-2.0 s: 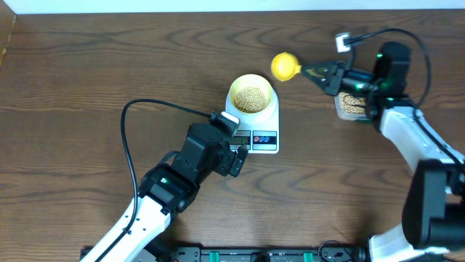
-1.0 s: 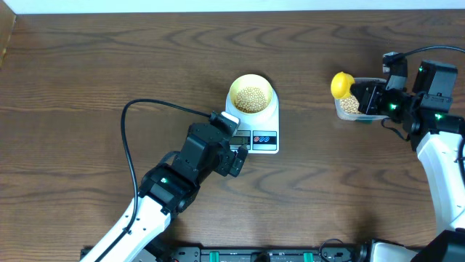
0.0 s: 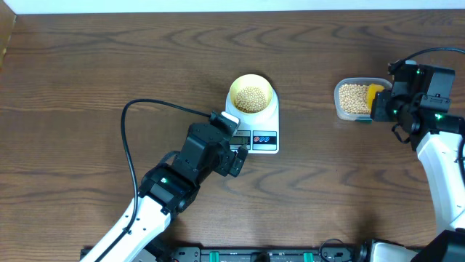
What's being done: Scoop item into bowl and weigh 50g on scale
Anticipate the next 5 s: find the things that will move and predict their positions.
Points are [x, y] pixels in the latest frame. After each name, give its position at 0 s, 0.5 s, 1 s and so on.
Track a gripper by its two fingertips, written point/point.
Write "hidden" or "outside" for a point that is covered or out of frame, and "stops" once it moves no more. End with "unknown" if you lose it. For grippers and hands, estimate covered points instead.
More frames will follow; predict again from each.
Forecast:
yellow measuring scoop: [376, 95] [383, 95] [376, 97] [367, 99] [363, 100] [365, 99] [367, 99] [372, 98] [382, 94] stops
robot's right gripper: [378, 97]/[378, 97] [384, 100]/[384, 100] [378, 103]/[378, 103] [365, 103]/[365, 103] [361, 102]/[361, 102] [359, 102]/[359, 102] [370, 102]/[370, 102] [380, 100]/[380, 100] [395, 98]/[395, 98] stops

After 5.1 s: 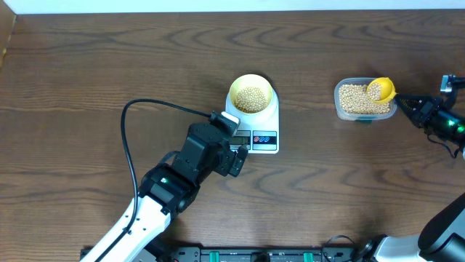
yellow measuring scoop: [383, 91] [382, 89] [381, 89] [381, 89] [384, 84] [373, 77] [351, 69] [329, 66] [307, 62] [286, 65] [270, 70]
robot's right gripper: [397, 97]/[397, 97] [396, 96]/[396, 96] [396, 95]/[396, 95] [396, 95]/[396, 95] [398, 92]/[398, 92] [387, 85]/[387, 85] [363, 73]/[363, 73] [341, 64]/[341, 64] [320, 63]/[320, 63] [296, 68]/[296, 68] [280, 74]/[280, 74]

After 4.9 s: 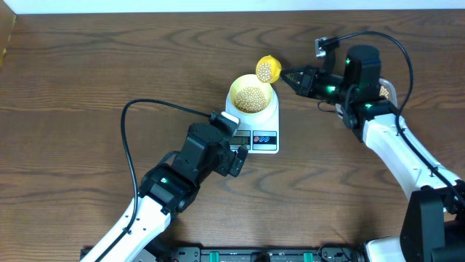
yellow measuring scoop: [270, 70] [267, 69] [266, 69] [259, 72] [256, 74] stops
robot's right gripper: [282, 74]/[282, 74] [277, 74]/[277, 74] [277, 74]/[277, 74] [268, 79]/[268, 79] [267, 80]/[267, 80] [267, 80]/[267, 80] [267, 80]/[267, 80] [267, 80]/[267, 80] [267, 80]/[267, 80] [268, 81]/[268, 81] [268, 84]/[268, 84]

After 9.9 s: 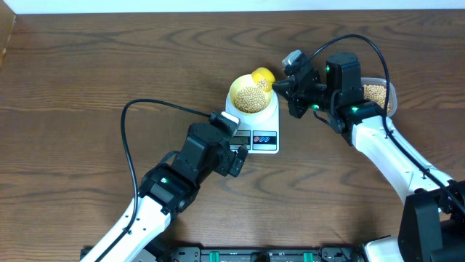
yellow measuring scoop: [264, 80] [265, 79] [265, 79] [266, 78] [266, 78] [266, 78] [267, 79] [285, 62] [333, 57] [361, 68] [379, 87]
robot's right gripper: [274, 86]/[274, 86] [274, 86]/[274, 86] [275, 85]/[275, 85] [275, 84]/[275, 84] [275, 84]/[275, 84] [275, 84]/[275, 84] [275, 84]/[275, 84] [298, 67]/[298, 67] [348, 63]/[348, 63] [378, 69]/[378, 69] [385, 91]/[385, 91]

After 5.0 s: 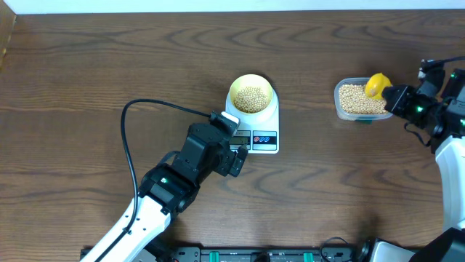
yellow measuring scoop: [379, 87] [374, 90] [379, 89] [382, 83] [342, 42] [291, 52] [263, 60] [254, 68] [252, 74] [259, 72] [255, 78]
robot's right gripper: [385, 91]/[385, 91] [375, 93]/[375, 93] [380, 95]/[380, 95] [381, 90]/[381, 90] [344, 52]/[344, 52] [290, 55]/[290, 55] [267, 68]/[267, 68] [262, 76]/[262, 76] [261, 77]/[261, 77] [267, 73]/[267, 73] [259, 84]/[259, 84]

